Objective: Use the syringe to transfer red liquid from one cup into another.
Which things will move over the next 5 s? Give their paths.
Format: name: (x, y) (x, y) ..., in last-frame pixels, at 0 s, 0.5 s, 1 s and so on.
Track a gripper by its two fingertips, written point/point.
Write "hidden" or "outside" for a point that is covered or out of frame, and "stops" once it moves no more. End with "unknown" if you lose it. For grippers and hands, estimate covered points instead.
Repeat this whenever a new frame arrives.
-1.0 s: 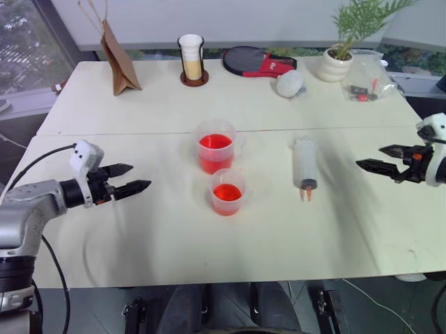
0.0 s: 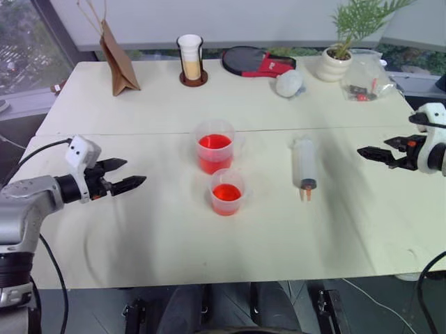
clear plastic syringe: (305, 166) (305, 166) (304, 166) (303, 166) (276, 60) (218, 75) (202, 104) (202, 111) (204, 111) (205, 106) (203, 104)
left gripper: (146, 177)/(128, 161) (162, 167)/(149, 142) (174, 161)/(166, 130) (174, 165)/(165, 136) (164, 139)/(151, 111) (159, 124)/(144, 96) (171, 92)/(154, 61) (187, 79)/(175, 53) (197, 75)/(193, 66) (200, 68)/(197, 62) (199, 61)/(196, 55)
right gripper: (357, 151)/(383, 141) (322, 139)/(343, 134) (291, 150)/(307, 141) (287, 155)/(297, 140) (265, 32)/(278, 28) (204, 68)/(223, 53) (186, 104)/(206, 90) (187, 109)/(205, 96) (188, 107)/(207, 95) (189, 102)/(208, 91) (188, 102)/(207, 92)

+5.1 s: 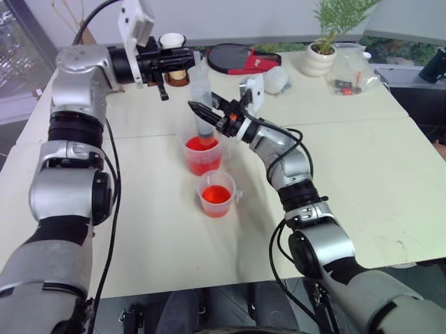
clear plastic syringe: (202, 104) (195, 102) (207, 74) (238, 57) (231, 130) (232, 126) (229, 130) (231, 128) (234, 121) (237, 114) (270, 106)
left gripper: (199, 60)/(196, 54) (181, 65)/(169, 38) (151, 96)/(137, 78) (165, 93)/(151, 75) (192, 81)/(182, 60) (221, 72)/(216, 43) (236, 75)/(236, 54) (235, 75)/(233, 67) (225, 80)/(222, 69) (215, 84)/(210, 70) (191, 108)/(188, 94)
right gripper: (187, 102)/(207, 92) (180, 103)/(201, 91) (193, 68)/(216, 58) (223, 37)/(253, 32) (214, 128)/(240, 118) (215, 124)/(240, 114) (212, 129)/(238, 119) (213, 127)/(239, 117) (216, 118)/(243, 108) (219, 109)/(246, 100) (253, 99)/(278, 91)

